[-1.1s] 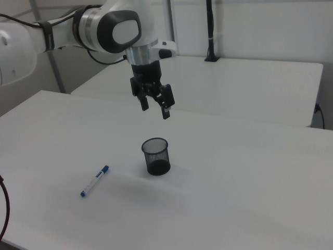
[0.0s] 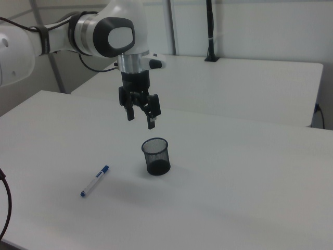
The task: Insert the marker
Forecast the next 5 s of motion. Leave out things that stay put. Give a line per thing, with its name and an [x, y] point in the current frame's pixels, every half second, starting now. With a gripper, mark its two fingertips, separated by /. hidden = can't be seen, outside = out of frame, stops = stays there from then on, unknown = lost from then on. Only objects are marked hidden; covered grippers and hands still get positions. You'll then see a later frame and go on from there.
blue and white marker: [95, 181] [95, 181] [95, 181] [95, 181] [95, 181] [95, 179] [96, 175] [98, 170] [121, 151] [160, 124] [159, 129]
gripper: [152, 128]/[133, 120] [152, 126]/[133, 118] [153, 133]/[135, 124] [140, 140]/[121, 133] [117, 157]/[98, 152] [110, 171]/[96, 168] [105, 175]/[99, 174] [104, 174]/[101, 173] [127, 123]/[123, 122] [170, 107]/[167, 106] [176, 118]/[172, 117]

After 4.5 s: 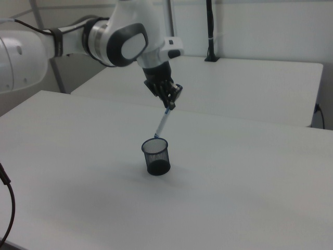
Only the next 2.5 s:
blue and white marker: [163, 122] [158, 130] [155, 140] [155, 150] stops
gripper: [173, 108]/[169, 107] [175, 119]/[172, 118] [159, 125]/[156, 124] [164, 129]/[152, 125] [143, 116]/[123, 108] [138, 113]/[117, 106]

